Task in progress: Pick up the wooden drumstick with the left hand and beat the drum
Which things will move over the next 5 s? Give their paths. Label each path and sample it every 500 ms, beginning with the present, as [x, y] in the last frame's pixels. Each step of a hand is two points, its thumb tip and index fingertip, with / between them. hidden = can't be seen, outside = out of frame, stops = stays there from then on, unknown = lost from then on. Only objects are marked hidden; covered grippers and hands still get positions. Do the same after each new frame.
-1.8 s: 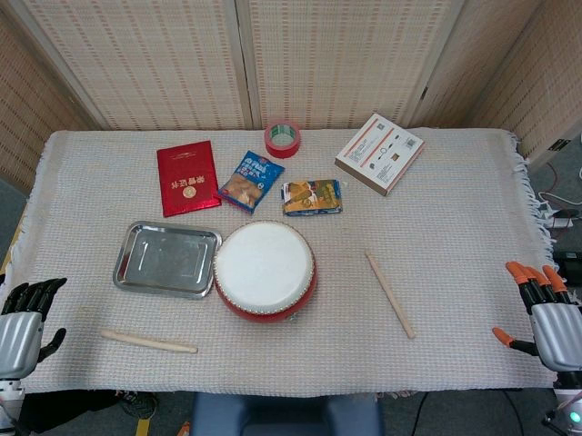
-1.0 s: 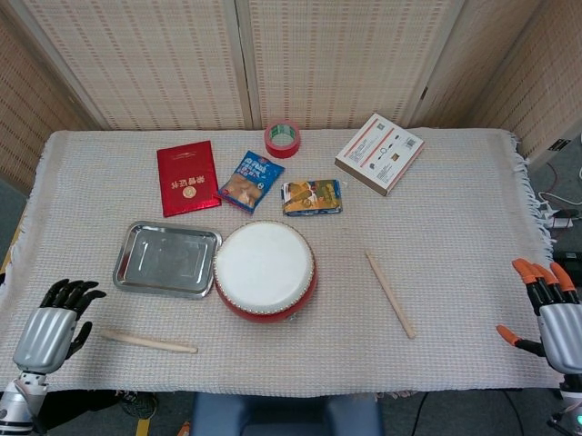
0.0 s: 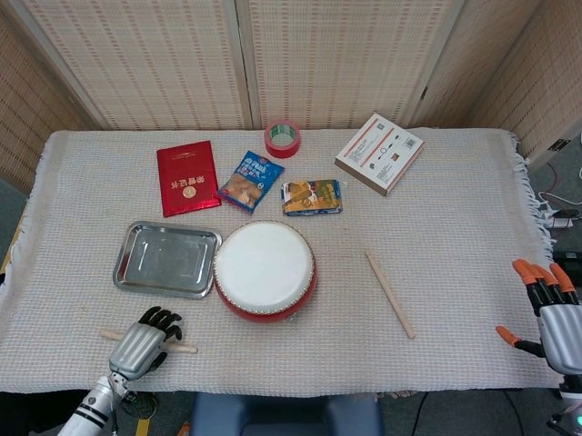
wooden drumstick: [149, 342] [149, 342] [149, 342] [161, 336] [175, 328] [178, 315] [168, 305] [166, 315] [172, 319] [177, 322] [178, 328]
left hand: [166, 354]/[180, 338] [168, 352]/[181, 341] [167, 351]/[179, 341] [173, 351]/[182, 346] [181, 340]/[184, 330] [178, 322]/[174, 313] [168, 311]/[180, 303] [160, 312]/[183, 303] [183, 323]/[195, 318] [200, 335]/[205, 329] [209, 346]/[206, 340]

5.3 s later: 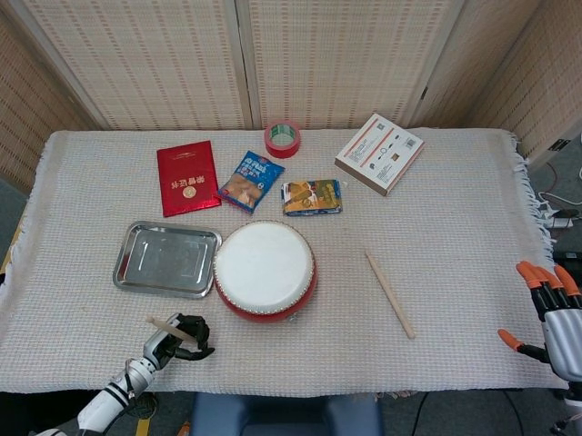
wooden drumstick: [177, 333] [180, 337] [179, 336] [184, 335] [191, 317] [189, 278] [204, 254] [207, 251] [207, 257] [208, 256] [209, 252]
left hand: [214, 349]/[202, 348] [218, 353]/[199, 353] [218, 353]/[194, 356] [214, 348]/[189, 357] [204, 325]/[183, 336] [188, 285]/[176, 287] [197, 255]/[188, 259] [201, 251]/[190, 258] [203, 255]/[193, 262] stops
right hand: [499, 331]/[518, 264] [502, 331]/[522, 265] [504, 332]/[524, 265] [504, 332]/[525, 265] [504, 330]/[526, 264] [506, 325]/[528, 260] [509, 326]/[532, 261] stops

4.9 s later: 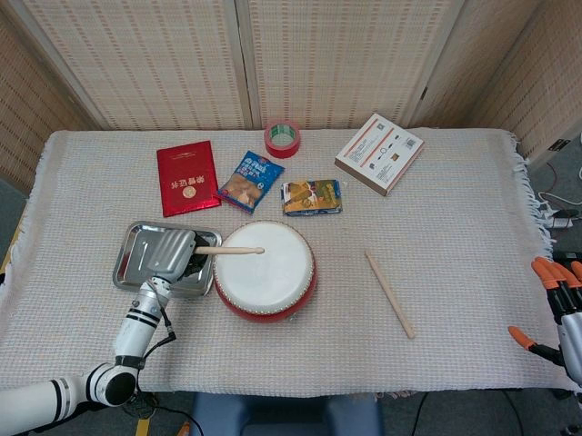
wooden drumstick: [208, 251] [212, 259] [210, 253] [208, 258] [206, 252] [206, 250] [203, 255] [186, 240] [172, 231] [178, 239] [176, 244]
left hand: [206, 254]/[192, 263] [206, 255]/[196, 263] [205, 253]/[193, 262] [207, 257]/[195, 264] [207, 256]/[193, 263] [203, 254]/[190, 262] [199, 254]/[188, 260] [181, 242]/[172, 247] [166, 237]/[158, 239] [171, 245]/[168, 236] [169, 245]/[175, 215]

